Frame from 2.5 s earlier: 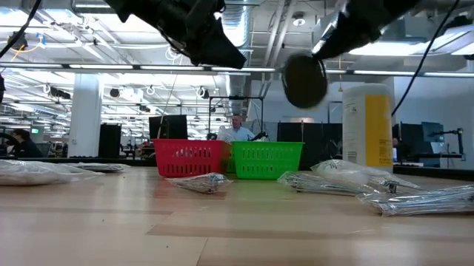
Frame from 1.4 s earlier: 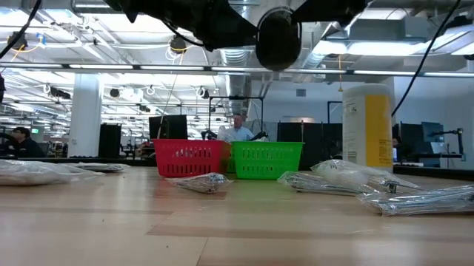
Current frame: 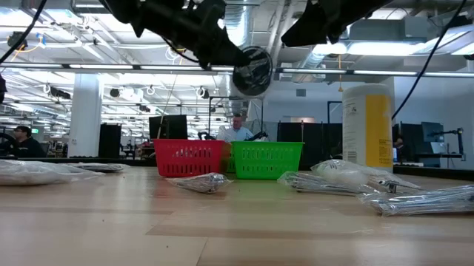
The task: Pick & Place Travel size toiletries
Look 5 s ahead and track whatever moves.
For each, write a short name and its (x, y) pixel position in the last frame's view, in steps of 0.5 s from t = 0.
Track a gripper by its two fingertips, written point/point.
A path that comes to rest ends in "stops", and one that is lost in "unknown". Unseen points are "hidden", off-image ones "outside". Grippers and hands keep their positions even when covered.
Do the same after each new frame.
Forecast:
round dark disc in clear wrapper: (253, 72) (244, 114) (243, 124) (242, 136) (239, 147) (236, 151) stops
clear packet of metal tools: (323, 184) (323, 184) (323, 184) (323, 184) (323, 184) (323, 184) (323, 184) (323, 184) (323, 184) (323, 184) (319, 167)
robot's left gripper: (249, 62)/(250, 61) (242, 105)/(242, 105) (244, 121)/(245, 122) (237, 125)/(239, 127) (227, 115)/(232, 117) (213, 100)/(216, 96) (215, 87)/(214, 77) (214, 73)/(210, 58) (212, 65)/(207, 50) stops
robot's right gripper: (280, 42)/(284, 45) (279, 45)/(284, 49) (277, 50)/(282, 54) (270, 63)/(274, 65) (270, 63)/(274, 65) (276, 57)/(277, 64) (299, 99)/(296, 106) (302, 158)/(299, 159) (302, 177)/(299, 177) (299, 213)/(296, 208) (296, 194)/(294, 193)

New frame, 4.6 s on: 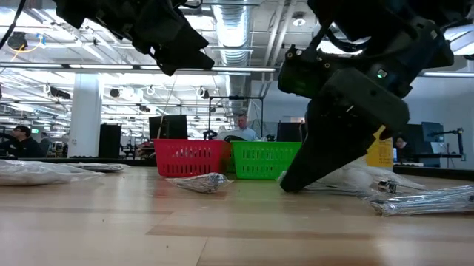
clear packet of metal tools: (323, 184) (316, 150) (297, 94) (278, 88) (271, 104) (267, 120) hidden hidden hidden hidden hidden
robot's left gripper: (213, 64)/(208, 48) (214, 64)/(209, 48) (211, 70)/(206, 55) (214, 64)/(209, 48) (215, 61)/(210, 44) (217, 57)/(212, 40) (216, 55)/(211, 37) (211, 83)/(197, 68) (205, 131)/(178, 128) (218, 171)/(197, 177) (210, 188)/(200, 193)
robot's right gripper: (297, 215)/(296, 211) (295, 180)/(293, 180) (260, 73)/(260, 75) (247, 88)/(248, 89) (244, 102)/(246, 103) (241, 125)/(243, 125) (240, 123)/(244, 125) (246, 109)/(251, 111) (257, 93)/(260, 97) stops

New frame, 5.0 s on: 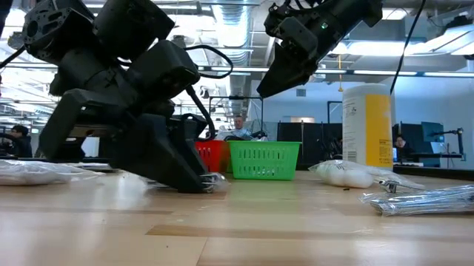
clear packet of metal tools: (191, 183) (202, 112) (211, 68) (216, 67) (217, 69) (218, 68) (219, 67) (221, 68) (226, 76) (244, 103) hidden
robot's left gripper: (210, 188)/(200, 193) (220, 153)/(217, 154) (230, 60)/(230, 58) (234, 69)/(235, 67) (234, 70)/(235, 69) (235, 68)/(236, 67) (237, 63)/(238, 62) (237, 63)/(238, 62) (237, 64)/(238, 61) (236, 63)/(239, 59) (236, 61)/(238, 56)
robot's right gripper: (258, 94)/(260, 97) (258, 94)/(260, 97) (248, 79)/(250, 83) (244, 70)/(246, 75) (236, 57)/(238, 63) (235, 55)/(237, 61) (235, 55)/(236, 60) (236, 58)/(237, 59) (238, 61)/(239, 63) (257, 97)/(257, 98) (262, 106)/(264, 108)

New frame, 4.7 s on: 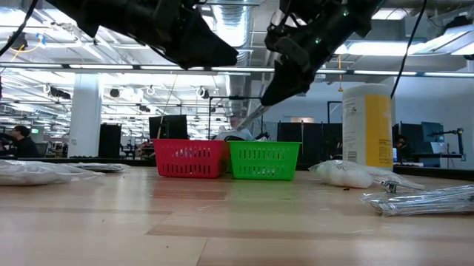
clear packet of thin metal tools: (424, 192) (424, 192) (424, 192) (424, 192) (424, 192) (424, 192) (423, 189) (408, 171) (354, 134) (314, 115) (293, 113)
robot's right gripper: (262, 105)/(262, 106) (265, 109)/(268, 111) (272, 104)/(274, 109) (339, 86)/(330, 99) (406, 131)/(385, 141) (401, 191)/(384, 190) (396, 200)/(391, 199) (378, 173)/(373, 173) (322, 129)/(319, 129) (291, 109)/(289, 109) (267, 114)/(267, 114)

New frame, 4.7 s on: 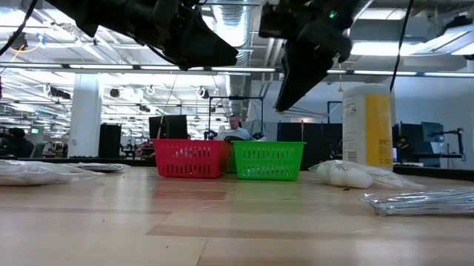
clear packet of thin metal tools: (302, 112) (286, 114) (270, 115) hidden hidden hidden hidden hidden hidden hidden hidden
round brown disc in clear wrapper: (95, 168) (95, 168) (95, 168) (95, 168) (95, 168) (95, 168) (95, 168) (95, 168) (95, 167) (97, 166) (112, 160)
robot's left gripper: (236, 61)/(238, 56) (236, 62)/(237, 56) (234, 65)/(236, 61) (216, 96)/(216, 94) (139, 116)/(138, 116) (93, 133)/(90, 135) (67, 151)/(62, 155) (69, 155)/(67, 161) (60, 167)/(55, 175) (66, 170)/(66, 170) (88, 153)/(88, 153)
robot's right gripper: (279, 112)/(278, 111) (260, 114)/(260, 114) (251, 113)/(252, 114) (252, 119)/(253, 121) (250, 117)/(251, 119) (248, 116)/(249, 118) (244, 114)/(246, 115) stops

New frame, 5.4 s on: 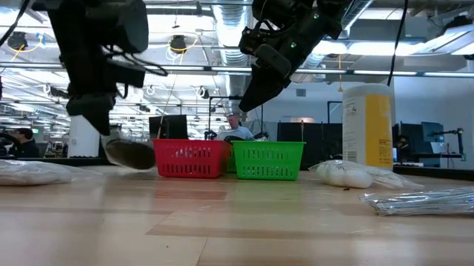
round brown disc in clear wrapper: (130, 154) (143, 124) (166, 96) (189, 79) (192, 78) (202, 79) (212, 80) (224, 86) (243, 109) (246, 126) (248, 127)
robot's left gripper: (106, 136)/(106, 136) (123, 104)/(123, 104) (143, 78)/(143, 78) (168, 62)/(168, 62) (170, 61)/(170, 61) (184, 49)/(184, 49) (183, 53)/(183, 53) (178, 54)/(179, 54) (180, 55)/(182, 54) (180, 46)/(180, 45) (180, 46)/(181, 44)
robot's right gripper: (240, 110)/(242, 112) (230, 100)/(233, 103) (212, 78)/(216, 81) (211, 76)/(215, 80) (211, 75)/(214, 79) (202, 58)/(207, 61) (207, 63)/(208, 64) (224, 89)/(224, 89) (241, 106)/(242, 106) (245, 129)/(246, 128) (245, 129)/(248, 128)

